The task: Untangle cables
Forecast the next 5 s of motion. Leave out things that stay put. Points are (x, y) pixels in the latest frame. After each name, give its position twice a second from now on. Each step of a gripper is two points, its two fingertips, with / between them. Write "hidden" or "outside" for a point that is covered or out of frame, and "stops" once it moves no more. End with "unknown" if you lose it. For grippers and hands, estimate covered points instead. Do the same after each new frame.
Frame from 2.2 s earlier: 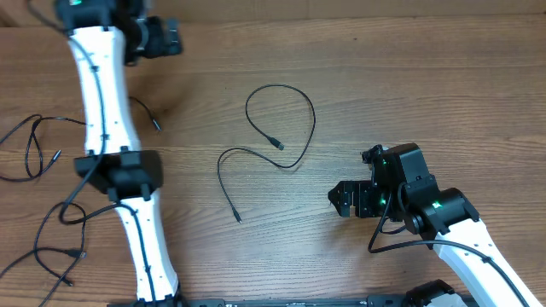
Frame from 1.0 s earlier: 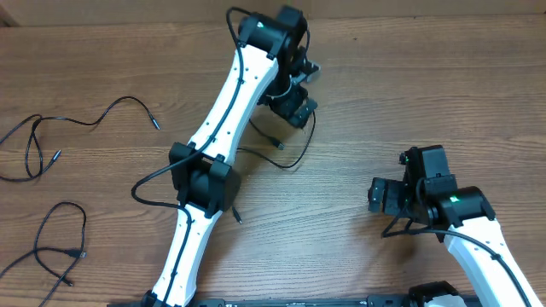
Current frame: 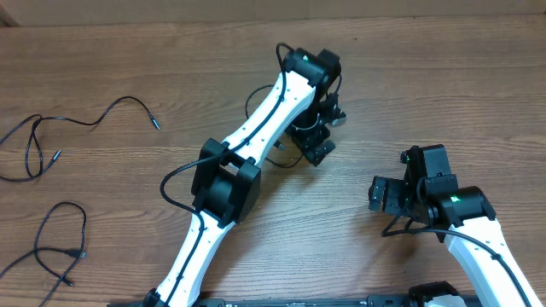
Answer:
black USB cable: (270, 147) (270, 142) (278, 84) (218, 48) (178, 49) (170, 53) stops
robot's left gripper: (295, 140)/(317, 165) (302, 141)/(302, 141) (288, 21)/(288, 21) outside (123, 7)/(126, 5) (110, 32)/(144, 4) (144, 75)/(182, 54) (204, 82)/(245, 77) (213, 88)/(254, 84) stops
robot's right gripper: (373, 193)/(415, 200) (373, 192)/(415, 199) (373, 192)/(414, 199) (372, 190)/(414, 197) (372, 190)/(414, 197) (372, 190)/(414, 197) (370, 183)/(411, 190) (363, 178)/(403, 184) stops

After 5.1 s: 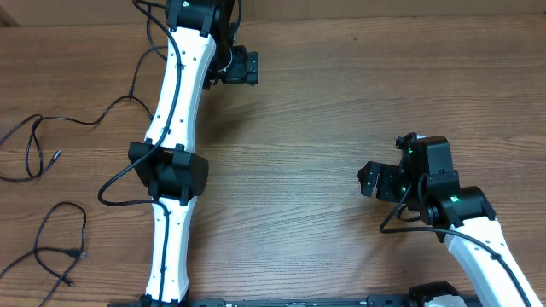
robot's left gripper: (213, 88)/(254, 84) (216, 80)/(256, 76) (232, 68)/(272, 67) (224, 93)/(264, 95) (205, 107)/(249, 113) (185, 114)/(235, 127) (190, 124)/(237, 137) (191, 132)/(237, 145) (165, 150)/(213, 159) (166, 166)/(212, 174) (165, 180)/(209, 183)

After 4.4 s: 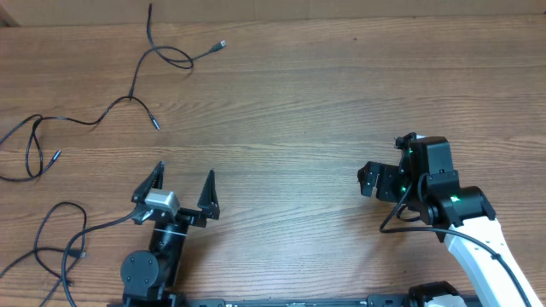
robot's left gripper: (165, 164)/(211, 171) (166, 178)/(209, 182) (161, 180)/(205, 182) stops
robot's right gripper: (362, 175)/(401, 181) (362, 175)/(401, 181) (362, 175)/(401, 181) (361, 175)/(401, 181) (362, 175)/(401, 181) (362, 175)/(401, 181) (362, 175)/(401, 181) (362, 175)/(401, 181) (362, 175)/(401, 181) (361, 169)/(401, 175) (366, 147)/(406, 150)

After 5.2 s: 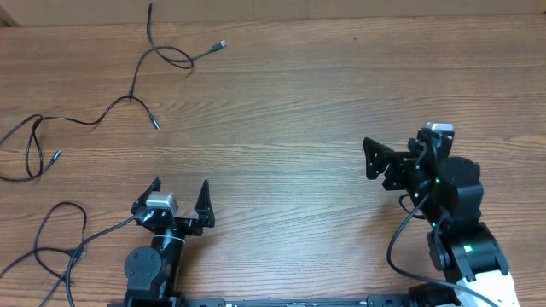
robot's right gripper: (368, 140)/(408, 140) (380, 127)/(423, 120) (374, 150)/(421, 131) (366, 174)/(412, 150) (362, 177)/(406, 155) (369, 181)/(414, 162) (367, 184)/(410, 167) stops

